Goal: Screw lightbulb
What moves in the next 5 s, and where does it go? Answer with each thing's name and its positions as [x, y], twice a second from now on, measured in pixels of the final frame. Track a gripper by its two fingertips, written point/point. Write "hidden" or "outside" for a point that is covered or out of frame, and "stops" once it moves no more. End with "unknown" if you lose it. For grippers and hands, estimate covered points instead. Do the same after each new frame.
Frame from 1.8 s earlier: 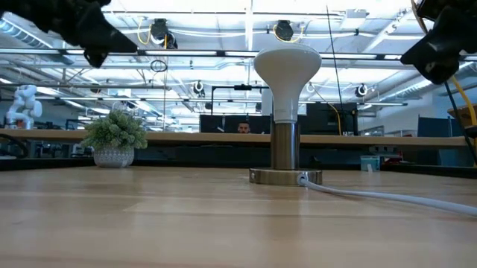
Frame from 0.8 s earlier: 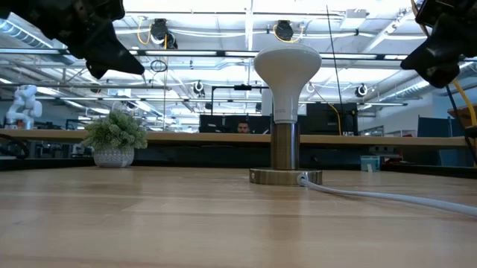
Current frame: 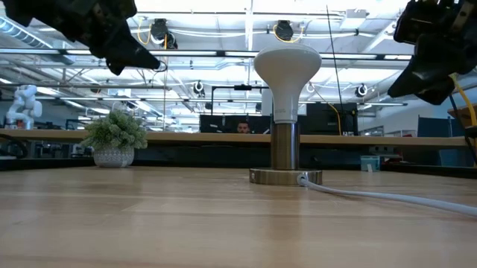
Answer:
white lightbulb: [287, 83] [287, 83] [287, 83] [287, 83] [288, 83] [289, 86] [287, 90] [287, 90] [286, 90] [290, 90] [296, 90]
robot's left gripper: [157, 65]/[157, 65] [183, 82]/[183, 82] [211, 92]/[211, 92] [255, 99]/[255, 99] [272, 100]/[272, 100] [272, 100]/[272, 100] [267, 115]/[267, 115] [279, 125]/[279, 125] [281, 119]/[281, 119] [280, 117]/[280, 117] [265, 115]/[265, 115]
robot's right gripper: [390, 92]/[390, 92] [383, 104]/[383, 104] [386, 78]/[386, 78] [341, 91]/[341, 91] [302, 103]/[302, 103] [294, 115]/[294, 115] [297, 98]/[297, 98] [296, 116]/[296, 116] [294, 112]/[294, 112] [294, 118]/[294, 118] [300, 126]/[300, 126]

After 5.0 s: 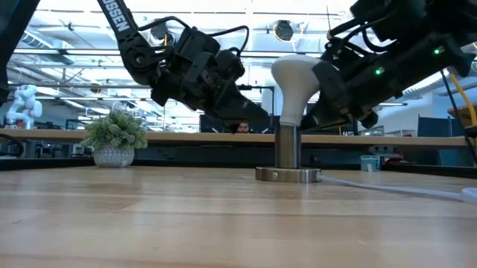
white lightbulb: [297, 89] [286, 110] [277, 145] [273, 152] [272, 152] [271, 153] [282, 152] [308, 152] [322, 154] [322, 154] [317, 153]
robot's left gripper: [265, 114]/[265, 114] [266, 118]/[266, 118] [264, 121]/[264, 121] [263, 122]/[263, 122] [263, 123]/[263, 123] [261, 119]/[261, 119] [258, 123]/[258, 123] [256, 126]/[256, 126] [229, 71]/[229, 71] [148, 36]/[148, 36] [124, 65]/[124, 65]
robot's right gripper: [300, 126]/[300, 126] [305, 108]/[305, 108] [317, 122]/[317, 122] [320, 123]/[320, 123] [309, 123]/[309, 123] [279, 110]/[279, 110] [270, 133]/[270, 133] [299, 115]/[299, 115] [351, 46]/[351, 46] [361, 49]/[361, 49] [360, 45]/[360, 45]

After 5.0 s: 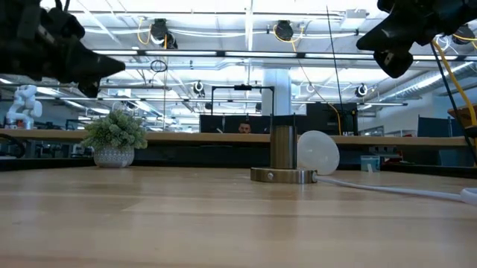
white lightbulb: [317, 153] [304, 153] [297, 153] [300, 153] [302, 153] [305, 153] [315, 153] [322, 153] [322, 153] [316, 153] [309, 153]
robot's left gripper: [124, 68]/[124, 68] [130, 78]/[130, 78] [133, 89]/[133, 89] stops
robot's right gripper: [360, 45]/[360, 45] [360, 45]/[360, 45] [361, 47]/[361, 47] [356, 51]/[356, 51] [355, 53]/[355, 53] [379, 56]/[379, 56] [396, 49]/[396, 49] [396, 69]/[396, 69] stops

